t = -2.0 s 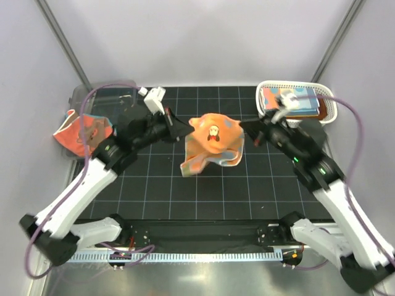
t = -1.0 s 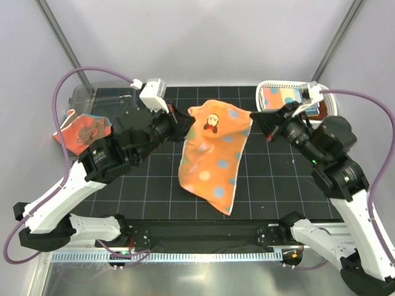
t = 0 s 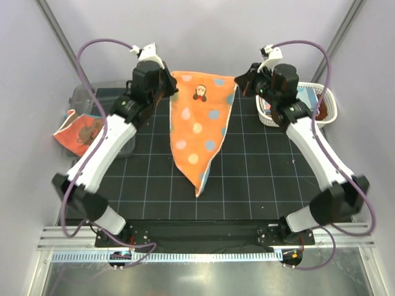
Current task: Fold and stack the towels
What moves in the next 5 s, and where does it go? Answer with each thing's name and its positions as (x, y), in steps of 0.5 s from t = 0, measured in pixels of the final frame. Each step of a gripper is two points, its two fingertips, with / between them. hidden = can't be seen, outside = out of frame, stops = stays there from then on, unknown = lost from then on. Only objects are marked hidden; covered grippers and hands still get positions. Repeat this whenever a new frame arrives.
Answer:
orange polka-dot towel: (199, 125) (202, 114) (205, 130) (203, 145) (204, 134) (203, 135) (203, 142) (203, 148) (202, 152) (202, 151) (202, 143)
robot's left gripper: (175, 80)/(175, 80) (182, 85)/(182, 85) (174, 117)/(174, 117) (184, 82)/(184, 82) (183, 88)/(183, 88) (182, 91)/(182, 91) (180, 116)/(180, 116) (183, 137)/(183, 137) (180, 145)/(180, 145) (181, 138)/(181, 138) (177, 105)/(177, 105)
robot's right gripper: (237, 79)/(237, 79) (228, 82)/(228, 82) (248, 124)/(248, 124) (245, 85)/(245, 85) (231, 80)/(231, 80) (226, 96)/(226, 96) (227, 115)/(227, 115) (229, 137)/(229, 137) (230, 147)/(230, 147) (229, 136)/(229, 136) (229, 98)/(229, 98)

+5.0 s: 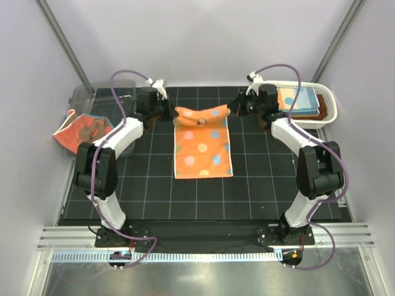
orange polka-dot towel: (202, 142) (203, 148) (203, 152) (203, 155) stops
robot's left gripper: (178, 114)/(178, 114) (181, 142)/(181, 142) (182, 142)/(182, 142) (181, 161)/(182, 161) (171, 166)/(179, 165) (174, 168)/(180, 166) (174, 177)/(180, 174) (176, 176)/(181, 174) (174, 175)/(179, 173) (177, 176)/(178, 176) (179, 172)/(179, 172)
robot's right gripper: (228, 107)/(228, 107) (222, 140)/(222, 140) (226, 137)/(226, 137) (228, 157)/(229, 157) (236, 167)/(240, 168) (233, 168)/(238, 170) (230, 169)/(234, 170) (231, 170)/(232, 170) stops

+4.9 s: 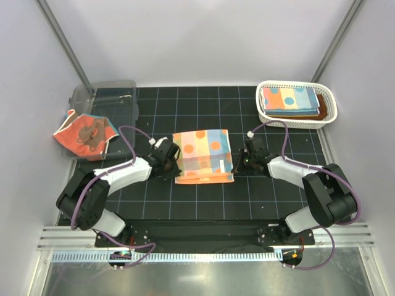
orange polka-dot towel: (202, 157) (204, 155) (203, 161) (203, 162) (201, 166) (201, 168) (201, 168) (201, 167) (201, 166) stops
robot's left gripper: (178, 174)/(178, 174) (180, 169)/(180, 169) (179, 174)/(179, 174) (179, 175)/(179, 175) (174, 190)/(174, 190) (175, 191)/(175, 191) (172, 189)/(177, 188) (173, 159)/(180, 157) (171, 147)/(176, 145) (173, 142)/(178, 141) (171, 134)/(178, 133)
robot's right gripper: (233, 172)/(233, 172) (234, 167)/(235, 167) (233, 167)/(233, 167) (231, 169)/(232, 169) (233, 181)/(234, 181) (232, 183)/(232, 183) (231, 185)/(237, 187) (224, 157)/(228, 158) (217, 148)/(220, 149) (219, 137)/(222, 138) (221, 138)/(229, 139)

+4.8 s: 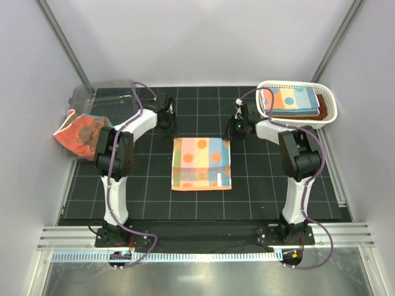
orange polka-dot towel: (201, 164) (201, 164) (202, 164) (202, 163) (202, 163) (203, 159) (205, 156) (206, 160) (206, 165) stops
robot's left gripper: (170, 138)/(177, 136) (176, 138)/(183, 139) (176, 138)/(181, 140) (176, 136)/(180, 138) (176, 139)/(180, 140) (178, 135)/(178, 135) (178, 133)/(178, 133) (177, 143)/(177, 143) (177, 158)/(177, 158) (178, 168)/(178, 168) (177, 170)/(177, 170)
robot's right gripper: (223, 138)/(226, 139) (222, 135)/(231, 134) (225, 140)/(230, 139) (229, 140)/(229, 140) (229, 140)/(229, 140) (231, 137)/(231, 136) (231, 133)/(232, 133) (235, 142)/(236, 142) (235, 158)/(236, 158) (237, 166)/(237, 166) (237, 170)/(237, 170)

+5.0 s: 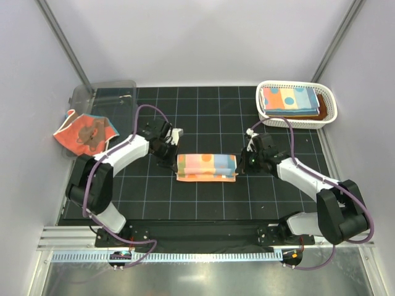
orange polka-dot towel: (206, 168) (207, 168) (207, 168) (206, 169) (205, 169) (208, 159) (236, 130) (261, 107) (274, 92) (285, 91) (292, 94)
robot's left gripper: (177, 171)/(177, 171) (170, 170)/(176, 171) (179, 178)/(184, 178) (180, 170)/(186, 169) (177, 175)/(182, 174) (170, 166)/(177, 164) (161, 151)/(170, 149) (163, 155)/(171, 153) (164, 158)/(173, 156) stops
robot's right gripper: (236, 171)/(237, 171) (234, 171)/(241, 172) (229, 175)/(235, 178) (226, 169)/(239, 172) (225, 171)/(231, 172) (229, 156)/(229, 156) (254, 120)/(254, 120) (283, 95)/(283, 95) (298, 85)/(298, 85) (308, 89)/(308, 89) (312, 88)/(317, 90)

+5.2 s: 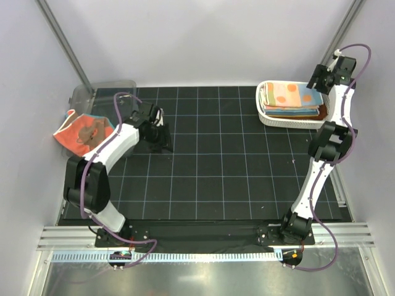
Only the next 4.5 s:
coral towel with brown bear: (85, 134) (85, 134) (88, 130) (97, 128) (135, 139) (174, 150) (194, 156) (194, 156) (194, 157) (197, 162)
robot's left gripper: (162, 152)/(172, 150) (91, 120)/(106, 110) (101, 137)/(106, 134) (112, 86)/(112, 86) (189, 138)/(189, 138) (183, 175)/(192, 174) (154, 132)/(163, 128) (157, 135)/(165, 131) (164, 136)/(167, 134) (178, 146)/(178, 146)
robot's right gripper: (306, 86)/(321, 91) (241, 91)/(259, 93) (212, 115)/(229, 115) (220, 110)/(238, 110) (238, 133)/(258, 136) (232, 145)/(249, 148) (209, 116)/(217, 117) (210, 117)/(216, 118) (212, 119)/(212, 119) (229, 133)/(229, 133)

